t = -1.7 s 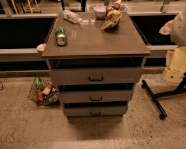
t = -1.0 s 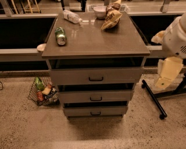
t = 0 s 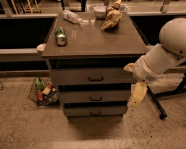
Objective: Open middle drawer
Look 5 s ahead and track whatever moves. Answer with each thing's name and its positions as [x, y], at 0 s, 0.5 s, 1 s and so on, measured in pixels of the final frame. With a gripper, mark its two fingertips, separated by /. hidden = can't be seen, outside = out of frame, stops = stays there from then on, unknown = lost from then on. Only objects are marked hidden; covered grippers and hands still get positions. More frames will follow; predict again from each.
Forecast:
robot gripper: [124, 68]/[131, 106] [122, 78]/[129, 114] [119, 87]/[126, 122] [117, 96]/[123, 128] [115, 98]/[122, 129] [115, 99]/[121, 128] [115, 96]/[121, 125] [115, 94]/[121, 121] [113, 92]/[120, 119] [111, 90]/[119, 116] [109, 88]/[117, 113]

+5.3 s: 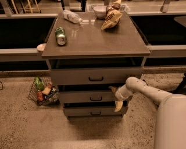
grey drawer with black handle: [96, 94] [96, 94] [96, 95] [96, 97] [96, 97] stops
robot gripper: [109, 87]/[115, 111] [107, 89]/[110, 105] [107, 91]/[108, 101] [106, 93]/[108, 101] [106, 94]/[108, 101] [106, 94]/[108, 102] [107, 94]/[110, 106] [107, 91]/[114, 112] [107, 91]/[115, 115] [106, 93]/[113, 113] [105, 96]/[109, 111]

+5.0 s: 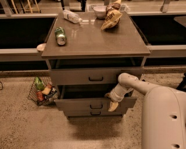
grey drawer with black handle: [96, 98] [96, 101] [96, 104] [96, 104] [96, 104] [96, 105] [96, 105] [96, 105] [96, 106] [96, 106] [97, 107]
robot gripper: [105, 96]/[109, 111] [104, 101]/[108, 112] [104, 107]/[107, 113] [103, 108]/[106, 114] [103, 109]/[106, 115] [101, 110]/[105, 116] [101, 110]/[105, 116] [100, 109]/[107, 120] [99, 109]/[110, 125] [99, 110]/[113, 132] [99, 114]/[114, 136]

